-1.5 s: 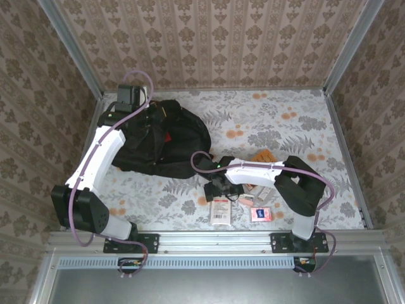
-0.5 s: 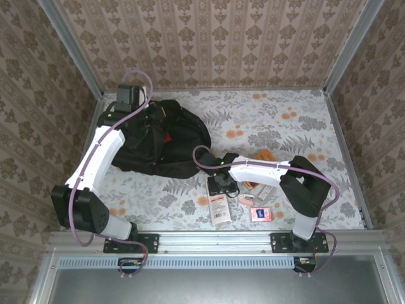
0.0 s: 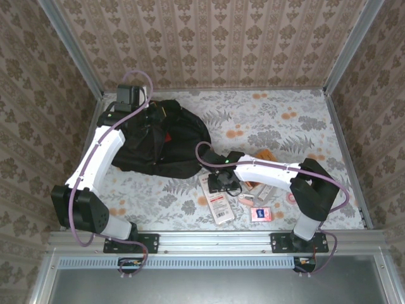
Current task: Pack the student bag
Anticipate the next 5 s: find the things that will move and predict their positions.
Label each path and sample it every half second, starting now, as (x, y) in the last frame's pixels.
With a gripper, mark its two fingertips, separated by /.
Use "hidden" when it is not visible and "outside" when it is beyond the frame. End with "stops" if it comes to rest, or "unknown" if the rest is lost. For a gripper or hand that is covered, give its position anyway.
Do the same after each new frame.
long white package with barcode: (216, 198) (216, 199) (216, 199) (212, 200) (212, 200) (212, 200) (212, 200) (208, 198) (201, 189) (196, 181) (194, 176)
robot's right gripper: (215, 189)/(227, 187) (210, 200)/(231, 194) (211, 199)/(222, 196) (217, 197)/(218, 197) (217, 209)/(234, 205) (223, 221)/(240, 222) (220, 218)/(237, 222) (206, 214)/(218, 220) (203, 206)/(210, 211) (197, 190)/(199, 192) (194, 181)/(198, 185)

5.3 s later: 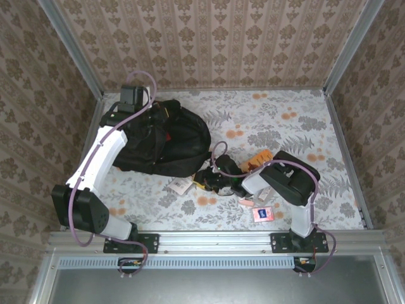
long white package with barcode: (192, 174) (195, 175) (215, 174) (228, 153) (194, 123) (177, 130) (177, 133) (182, 133) (185, 134) (185, 137) (185, 141)
robot's right gripper: (193, 180)/(195, 182) (198, 181)/(198, 181) (216, 180)/(217, 180) (226, 163)/(226, 163) (195, 132)/(195, 132) (175, 135)/(175, 135) (167, 135)/(179, 139) (180, 135)/(193, 136) (199, 125)/(209, 126) (195, 120)/(205, 120) (194, 133)/(202, 132)

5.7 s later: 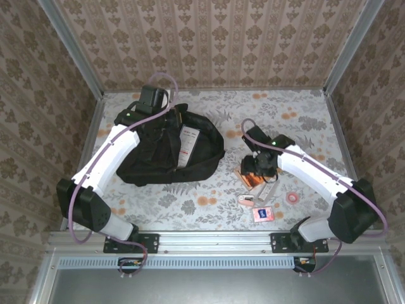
black backpack: (170, 148) (170, 148) (170, 148) (170, 148) (169, 148) (169, 149) (168, 148) (165, 147) (162, 146) stops
small clear plastic case: (268, 189) (268, 189) (267, 189) (267, 179) (252, 158) (213, 144) (189, 139) hidden hidden hidden hidden
robot's left gripper: (177, 119)/(178, 119) (180, 121)/(181, 121) (179, 120)/(180, 120) (179, 120)/(180, 120) (178, 120)/(179, 120) (178, 122)/(179, 122) (178, 121)/(179, 121) (177, 118)/(177, 118) (174, 117)/(175, 117) (166, 115)/(167, 114) (168, 120)/(169, 120)
robot's right gripper: (246, 172)/(261, 173) (262, 189)/(277, 195) (260, 190)/(273, 197) (267, 181)/(275, 186) (246, 152)/(255, 154) (204, 141)/(211, 143) (177, 142)/(183, 147) (155, 142)/(162, 149) (156, 143)/(166, 152) (168, 140)/(182, 146) (194, 132)/(209, 134)

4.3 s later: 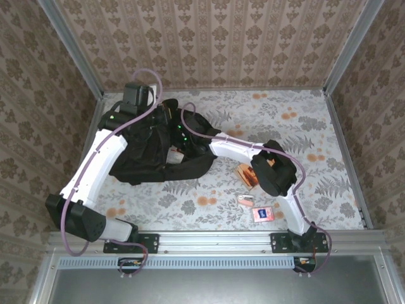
pink tape roll: hidden hidden (292, 198) (292, 198) (292, 198) (292, 198) (293, 198) (292, 196) (288, 187) hidden (189, 146)
robot's left gripper: (167, 115)/(167, 114) (166, 117)/(167, 116) (171, 123)/(171, 122) stops
robot's right gripper: (165, 144)/(177, 150) (177, 134)/(191, 137) (232, 157)/(250, 158) (284, 182)/(302, 196) (281, 187)/(299, 203) (286, 192)/(297, 205) (287, 194)/(297, 206) (286, 194)/(297, 205) (284, 194)/(293, 203) (257, 158)/(267, 163) (190, 142)/(199, 145)

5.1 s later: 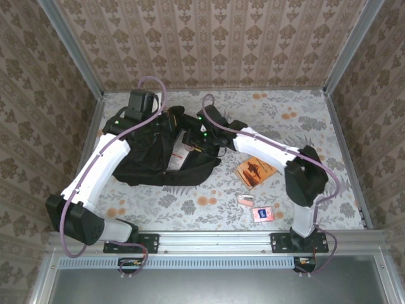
long white package with barcode: (180, 150) (171, 148) (175, 149) (177, 151) stops
pink mini stapler: (246, 200) (246, 200) (246, 200) (246, 200) (246, 200) (246, 200) (244, 201) (242, 202) (238, 203) (232, 199) (221, 184)
robot's right gripper: (185, 143)/(194, 147) (158, 137)/(172, 147) (163, 141)/(177, 149) (184, 140)/(199, 143) (230, 187)/(249, 183) (234, 198)/(255, 192) (234, 203)/(254, 195) (230, 211)/(248, 202) (231, 209)/(245, 202) (231, 208)/(240, 203) (227, 202)/(235, 198)

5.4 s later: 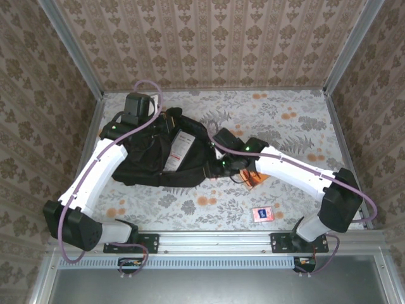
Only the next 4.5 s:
pink mini stapler: (212, 172) (197, 163) (183, 155) (171, 148) (174, 150) stops
robot's right gripper: (208, 174)/(216, 173) (176, 145)/(184, 148) (167, 143)/(179, 151) (170, 143)/(182, 149) (198, 151)/(212, 153) (249, 196)/(274, 197) (254, 207)/(278, 211) (249, 211)/(272, 216) (251, 216)/(273, 218) (251, 215)/(269, 216)

